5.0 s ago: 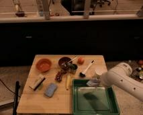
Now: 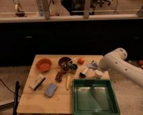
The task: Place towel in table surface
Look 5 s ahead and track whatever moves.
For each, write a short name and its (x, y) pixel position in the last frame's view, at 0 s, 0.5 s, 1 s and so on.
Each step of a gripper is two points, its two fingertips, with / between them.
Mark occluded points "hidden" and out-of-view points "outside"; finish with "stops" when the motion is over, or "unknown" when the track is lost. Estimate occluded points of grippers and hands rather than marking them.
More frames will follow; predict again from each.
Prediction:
small blue-grey towel: (92, 66) (92, 66) (92, 66) (92, 66) (92, 63) (91, 61) (91, 59) (91, 59) (90, 61) (90, 62) (90, 63)
robot's right gripper: (99, 69)/(100, 68) (100, 69)/(101, 68) (100, 69)/(100, 68) (98, 70)/(98, 69) (98, 67)/(98, 66) (97, 64)/(98, 63) (97, 61)/(97, 61) (96, 62)/(96, 62) (97, 64)/(97, 63) (96, 65)/(96, 64) (95, 65)/(95, 64)

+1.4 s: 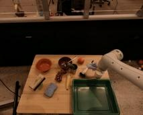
small blue-grey towel: (92, 66) (92, 64) (91, 62) (91, 59) (91, 59) (90, 60) (90, 62) (90, 63) (90, 64) (90, 65) (90, 66)
robot's right gripper: (98, 70)/(99, 69) (98, 68)/(99, 67) (98, 64)/(98, 64) (97, 62)/(97, 61) (96, 62)/(97, 61) (97, 64)/(97, 63) (96, 65)/(96, 64) (95, 65)/(95, 64) (95, 67)/(94, 63) (96, 70)/(94, 60) (97, 70)/(95, 59)

